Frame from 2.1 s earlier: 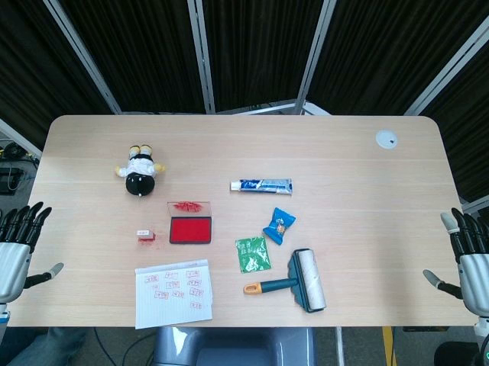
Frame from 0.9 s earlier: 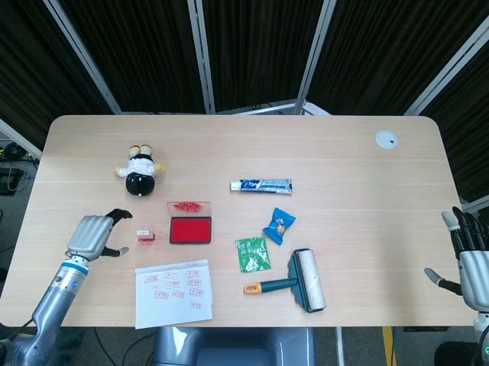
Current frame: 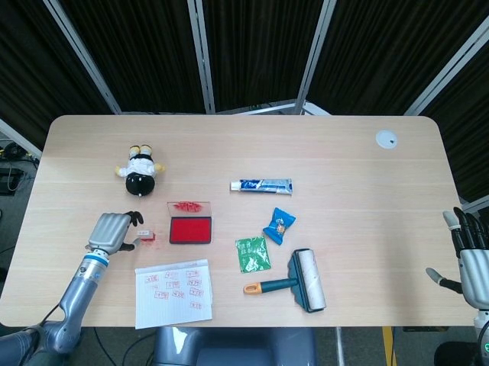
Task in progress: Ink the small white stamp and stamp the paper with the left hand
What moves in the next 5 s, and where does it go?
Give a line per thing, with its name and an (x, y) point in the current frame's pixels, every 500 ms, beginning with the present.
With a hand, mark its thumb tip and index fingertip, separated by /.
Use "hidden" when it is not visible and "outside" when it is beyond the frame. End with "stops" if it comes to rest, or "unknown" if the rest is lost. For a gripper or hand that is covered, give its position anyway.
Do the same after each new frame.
small white stamp: (145, 235) (145, 235) (145, 235) (145, 235) (146, 234) (164, 227) (178, 224) (182, 226) stops
left robot hand: (140, 239)/(143, 223) (143, 238)/(146, 224) (145, 236)/(147, 226) (146, 236)/(146, 230) (146, 234)/(146, 229) (164, 228)/(164, 221) (179, 226)/(179, 219) (183, 228)/(184, 221) (184, 230)/(185, 222) stops
right robot hand: (426, 268)/(445, 212) (427, 268)/(445, 211) (428, 267)/(445, 211) (428, 267)/(445, 210) (428, 266)/(446, 210) (430, 264)/(450, 207) (435, 262)/(457, 205) stops

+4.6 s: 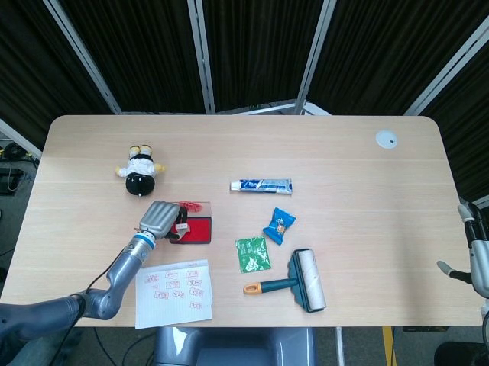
small white stamp: (182, 228) (180, 229) (165, 274) (173, 299) (174, 303) (177, 303) (179, 303) (180, 303) (180, 303) (179, 301) (167, 306)
left robot hand: (185, 230)/(184, 223) (182, 233)/(182, 224) (166, 278)/(168, 270) (173, 304)/(177, 295) (175, 308)/(179, 299) (178, 308)/(182, 300) (180, 307)/(183, 300) (180, 307)/(183, 300) (180, 307)/(183, 300) (180, 306)/(183, 298) (168, 310)/(171, 302)

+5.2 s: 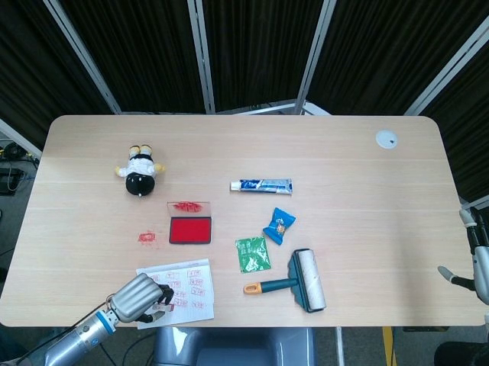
small white stamp: (163, 307) (157, 303) (159, 303) (159, 302) (159, 302) (158, 300) (157, 291) (147, 256) (143, 238) stops
left robot hand: (164, 312)/(167, 303) (157, 308)/(160, 300) (160, 307)/(162, 300) (160, 307)/(163, 298) (160, 306)/(163, 298) (159, 304)/(162, 296) (158, 296)/(160, 288) (148, 260)/(148, 252) (144, 241)/(143, 234) stops

